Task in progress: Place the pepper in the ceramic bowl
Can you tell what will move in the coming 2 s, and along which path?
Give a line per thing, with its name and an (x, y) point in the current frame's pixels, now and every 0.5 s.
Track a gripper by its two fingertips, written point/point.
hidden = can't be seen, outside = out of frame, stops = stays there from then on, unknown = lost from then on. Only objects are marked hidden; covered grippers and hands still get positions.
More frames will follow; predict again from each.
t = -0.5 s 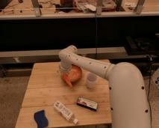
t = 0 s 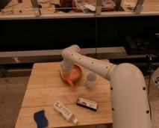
robot's right gripper: (65, 75)/(62, 76) (66, 75)/(63, 76) (68, 75)/(64, 76) (70, 75)/(63, 76) (73, 75)/(62, 76)

